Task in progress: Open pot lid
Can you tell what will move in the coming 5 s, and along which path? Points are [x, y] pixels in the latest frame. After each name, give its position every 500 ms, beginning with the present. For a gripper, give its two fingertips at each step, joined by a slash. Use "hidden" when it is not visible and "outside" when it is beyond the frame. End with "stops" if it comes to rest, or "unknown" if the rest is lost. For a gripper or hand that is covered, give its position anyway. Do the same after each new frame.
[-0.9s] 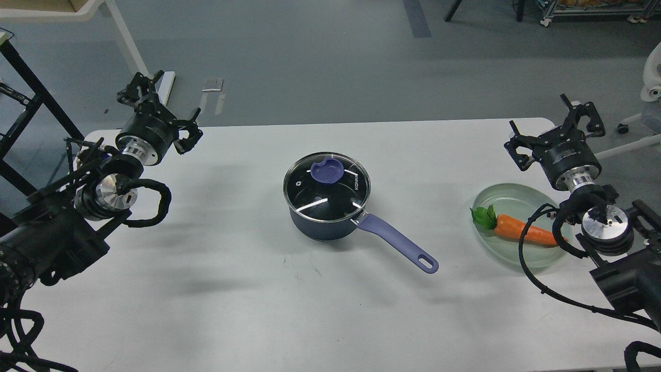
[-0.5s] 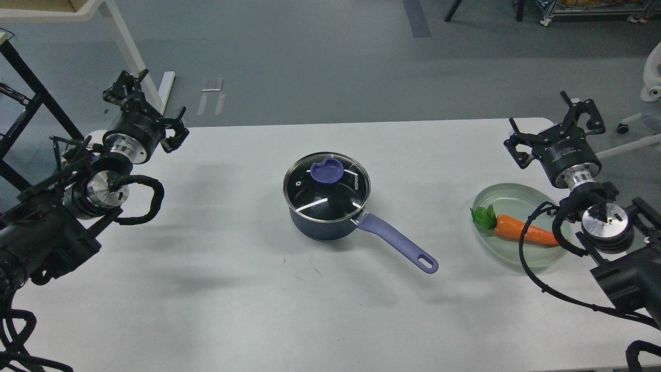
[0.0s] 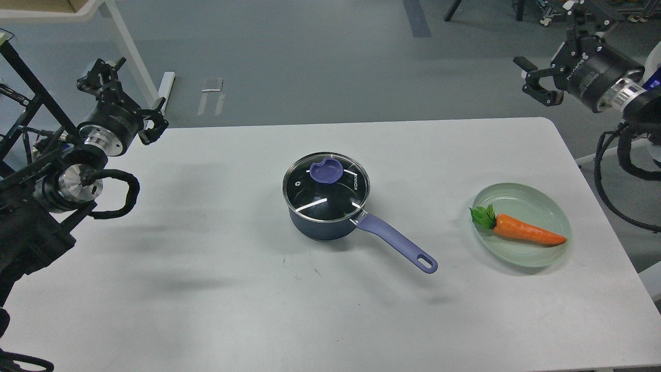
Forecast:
robot's left gripper: [120, 61]/[157, 97] [116, 49]/[153, 87] [123, 36]/[156, 78] [118, 31]/[151, 73] [127, 24]/[159, 68] [134, 14]/[164, 60] outside/[227, 31] [338, 109]/[308, 96] [344, 170]/[319, 142] [333, 186]/[314, 163] [329, 175]/[318, 162]
robot's right gripper: [546, 2]/[516, 56] [402, 63]/[430, 90] [357, 220]/[390, 203] [388, 247]/[408, 229] [390, 248]/[406, 234] [392, 251]/[401, 243] [389, 249]/[397, 243] [389, 249]/[397, 242] stops

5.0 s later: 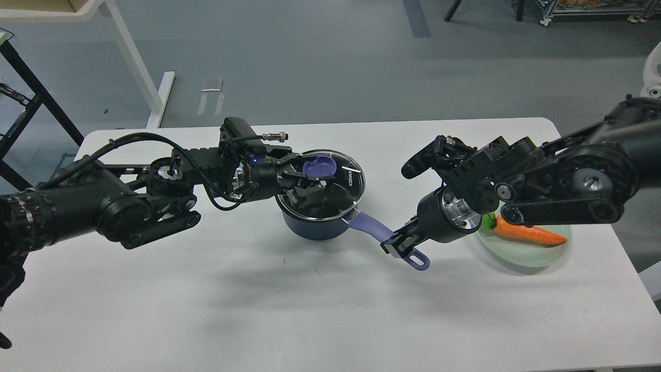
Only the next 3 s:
glass lid with blue knob: [320, 184] [197, 189] [140, 210] [140, 219] stops
robot's left gripper: [329, 174]/[318, 161] [196, 158]/[183, 148] [150, 208]/[135, 199] [148, 218]/[119, 202] [120, 156]/[82, 152] [98, 85]/[75, 108] [112, 36]/[125, 78]
robot's right gripper: [385, 245]/[393, 238] [383, 246]/[391, 239] [379, 245]/[387, 238] [378, 246]/[388, 237] [370, 247]/[396, 224] [367, 119]/[401, 124] [484, 16]/[483, 60]

